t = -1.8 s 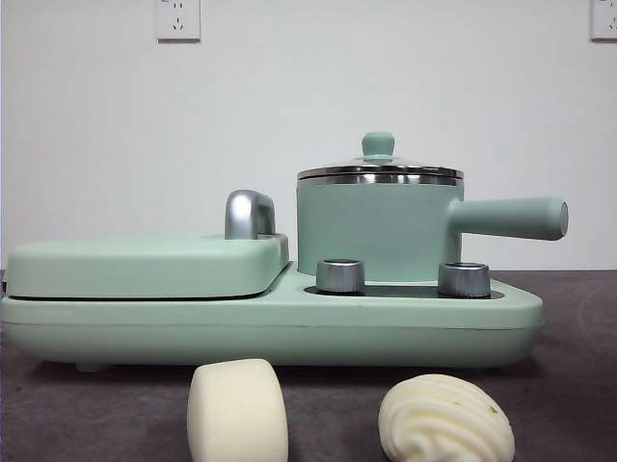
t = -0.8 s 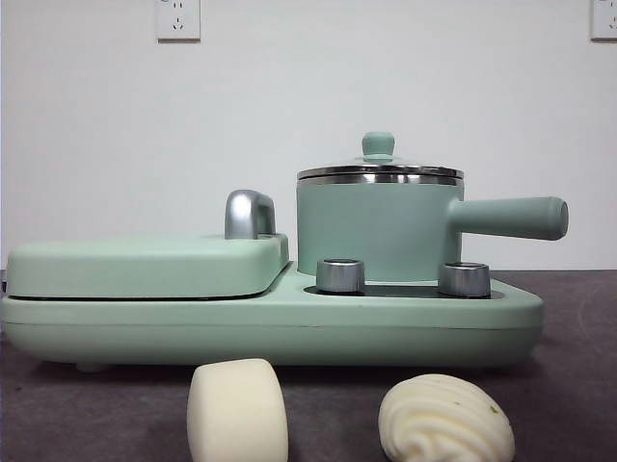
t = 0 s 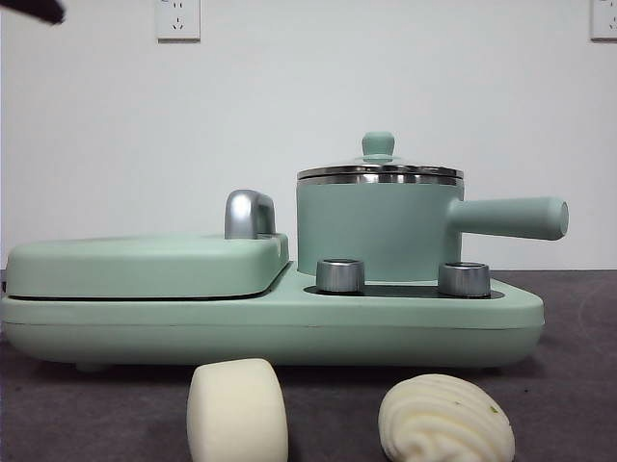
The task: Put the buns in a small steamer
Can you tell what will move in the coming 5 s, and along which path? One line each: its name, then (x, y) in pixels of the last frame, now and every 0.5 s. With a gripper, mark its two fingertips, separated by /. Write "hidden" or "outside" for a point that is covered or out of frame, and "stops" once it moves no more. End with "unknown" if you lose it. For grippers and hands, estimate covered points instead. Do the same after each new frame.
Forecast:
glass pot lid with green knob: (380, 162) (380, 162) (380, 162) (380, 162) (380, 162) (380, 162) (380, 162) (380, 162) (376, 133) (313, 119) (235, 121)
left gripper: (62, 18)/(77, 0) (84, 9)/(106, 0) (92, 34)/(121, 0) (152, 45)/(189, 0) (219, 83)/(273, 33) (293, 121)/(355, 74) (341, 140)/(397, 111) (361, 149)/(400, 140) (361, 119)/(394, 114) (301, 104)/(330, 99) (224, 107)/(251, 103)
right gripper: outside outside outside outside outside outside outside outside outside (536, 92)/(615, 159) (430, 200)/(532, 239)

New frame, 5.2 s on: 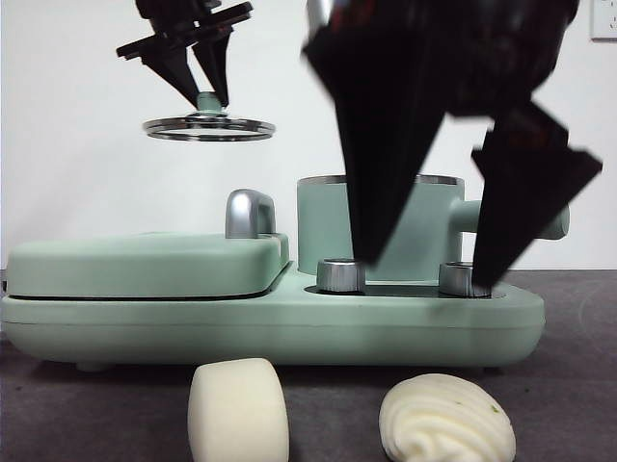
glass pot lid with green knob: (208, 122) (188, 124) (186, 124) (184, 125) (184, 125) (184, 125) (184, 125) (184, 125) (184, 125) (186, 125) (190, 124)
smooth white bun: (237, 414) (237, 414) (249, 412) (317, 99) hidden hidden hidden hidden hidden hidden hidden
swirled white bun: (446, 422) (446, 422) (446, 422) (446, 422) (446, 422) (446, 422) (446, 422) (446, 422) (435, 359) (404, 183) (389, 87)
left gripper: (199, 109)/(226, 105) (178, 111)/(204, 107) stops
right gripper: (366, 264)/(481, 287) (222, 311)/(356, 339) (215, 429)/(297, 398) (293, 100)/(344, 95) (337, 193)/(367, 190) (323, 189)/(382, 197) (365, 55)/(437, 94) (444, 377)/(526, 361) (399, 383)/(475, 356) (386, 178)/(438, 172) (382, 123)/(419, 123)

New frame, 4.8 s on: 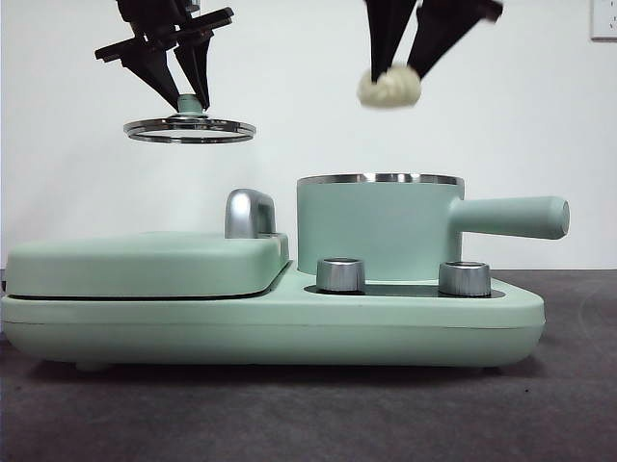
glass pot lid with green knob: (190, 124) (190, 124) (190, 124) (216, 122) (290, 114) (352, 114) (382, 135) (384, 142) (382, 157) (377, 160) (384, 159)
left gripper: (179, 111)/(206, 108) (179, 111)/(206, 108) (179, 111)/(206, 108) (205, 108)/(232, 105) (277, 98)/(305, 94) (337, 98)/(369, 91) (367, 120)/(400, 115) (369, 128)/(402, 122) (368, 145)/(400, 140) (363, 150)/(396, 145) (369, 149)/(402, 143)
right gripper: (375, 81)/(413, 81) (394, 197)/(429, 197) (387, 169)/(437, 177) outside outside outside outside outside outside outside outside

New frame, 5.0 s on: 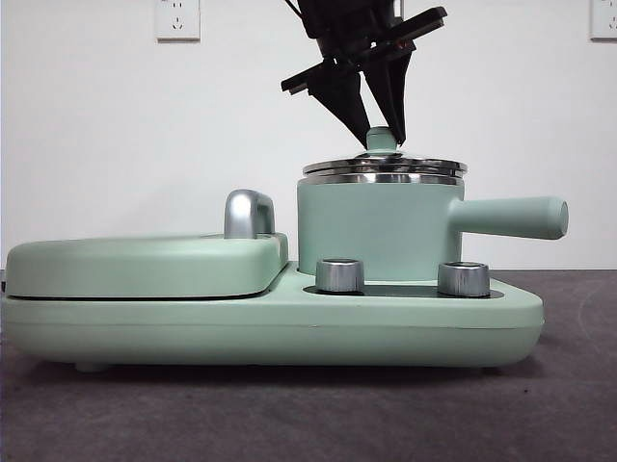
left gripper: (369, 149)/(402, 143) (367, 154)/(400, 148) (367, 154)/(400, 148) outside outside (49, 10)/(81, 0) (2, 6)/(27, 0) outside outside outside outside

